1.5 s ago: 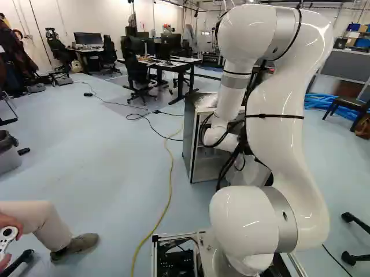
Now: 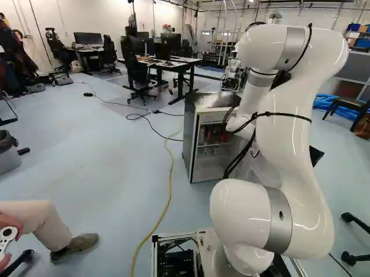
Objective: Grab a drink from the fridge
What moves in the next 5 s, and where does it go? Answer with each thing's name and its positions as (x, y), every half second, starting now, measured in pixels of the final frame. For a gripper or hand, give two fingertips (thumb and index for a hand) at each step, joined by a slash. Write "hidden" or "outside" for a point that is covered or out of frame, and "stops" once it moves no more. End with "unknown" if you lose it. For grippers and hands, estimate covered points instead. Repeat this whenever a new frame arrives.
robot's right gripper: (301, 144)/(307, 167) (297, 142)/(308, 165) (282, 137)/(302, 157) (267, 133)/(291, 149) (252, 128)/(277, 140) (238, 123)/(262, 132) (225, 120)/(248, 126) (211, 125)/(233, 127) (201, 132)/(222, 132) (204, 132)/(225, 132) (209, 135)/(230, 136)

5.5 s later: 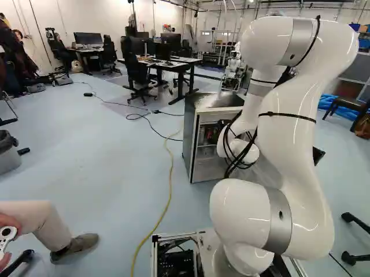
hand on the left: (0, 254)/(10, 253) (0, 258)/(11, 253) (0, 260)/(14, 253) (0, 268)/(17, 255) stops
hand on the right: (1, 229)/(16, 239) (1, 236)/(17, 239) (4, 238)/(20, 240) (9, 238)/(23, 241) (9, 241)/(24, 244) (8, 239)/(23, 243) (7, 240)/(23, 243) (6, 241)/(23, 242) (6, 240)/(23, 242) (7, 239)/(23, 242) (8, 235)/(24, 242)

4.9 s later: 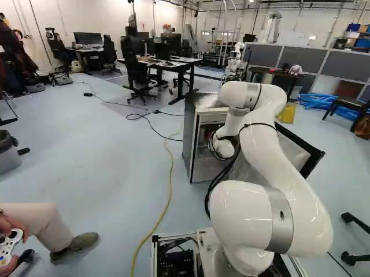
hand on the right: (8, 234)/(24, 242) (8, 235)/(24, 242) (7, 237)/(24, 242) (5, 239)/(24, 242) (3, 240)/(23, 242) (10, 236)/(23, 242) (13, 235)/(23, 242) (14, 235)/(23, 242) (14, 235)/(23, 242) (10, 237)/(23, 242) (8, 239)/(23, 242)
robot's right gripper: (215, 137)/(232, 140) (217, 137)/(230, 140) (217, 137)/(229, 139) (219, 137)/(227, 139) (221, 138)/(225, 139) (222, 139)/(223, 140) (222, 139)/(223, 139) (220, 138)/(225, 139) stops

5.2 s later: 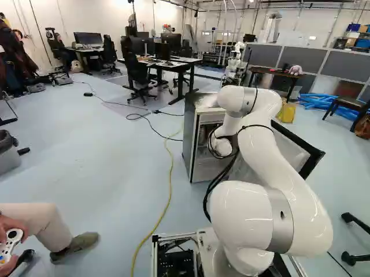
hand on the right: (3, 242)/(23, 242) (3, 243)/(23, 242) (3, 243)/(23, 242) (5, 242)/(23, 242) (3, 243)/(23, 242) (1, 244)/(23, 242) (0, 238)/(22, 242) (0, 234)/(22, 242) stops
robot's right gripper: (217, 136)/(227, 138) (217, 135)/(227, 137) (218, 134)/(228, 136) (219, 132)/(229, 134) (218, 133)/(228, 135) (220, 133)/(229, 135) (222, 133)/(227, 135) (223, 136)/(228, 137) (224, 139)/(229, 140) (226, 140)/(231, 141) (227, 140)/(233, 142)

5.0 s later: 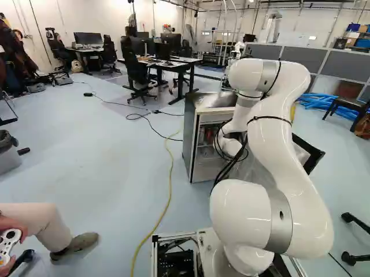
red and white drink can: hidden hidden hidden hidden hidden hidden (232, 155) (232, 152) (232, 147) (232, 141) (232, 135)
hand on the right: (0, 234)/(22, 242) (0, 234)/(22, 242) (1, 237)/(22, 242) (2, 241)/(22, 242) (3, 242)/(22, 242) stops
robot's right gripper: (227, 140)/(233, 142) (227, 141)/(233, 142) (226, 141)/(233, 143) (225, 141)/(232, 143) (224, 137)/(231, 139) (224, 137)/(232, 138) (224, 137)/(232, 138) (224, 135)/(231, 136) (223, 127)/(231, 129) (223, 120)/(231, 122) (222, 117)/(230, 118)

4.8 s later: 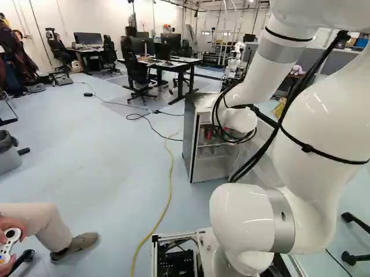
red and white drink can: (232, 137) (231, 132) (230, 127) (230, 122) (228, 120) (227, 115) (226, 111) (226, 108) (225, 106) stops
robot's right gripper: (223, 118)/(230, 120) (221, 115)/(229, 117) (220, 111)/(228, 113) (220, 107)/(227, 108) (218, 107)/(225, 108) (217, 102)/(224, 104) (216, 98)/(223, 99) (215, 97)/(222, 98) stops

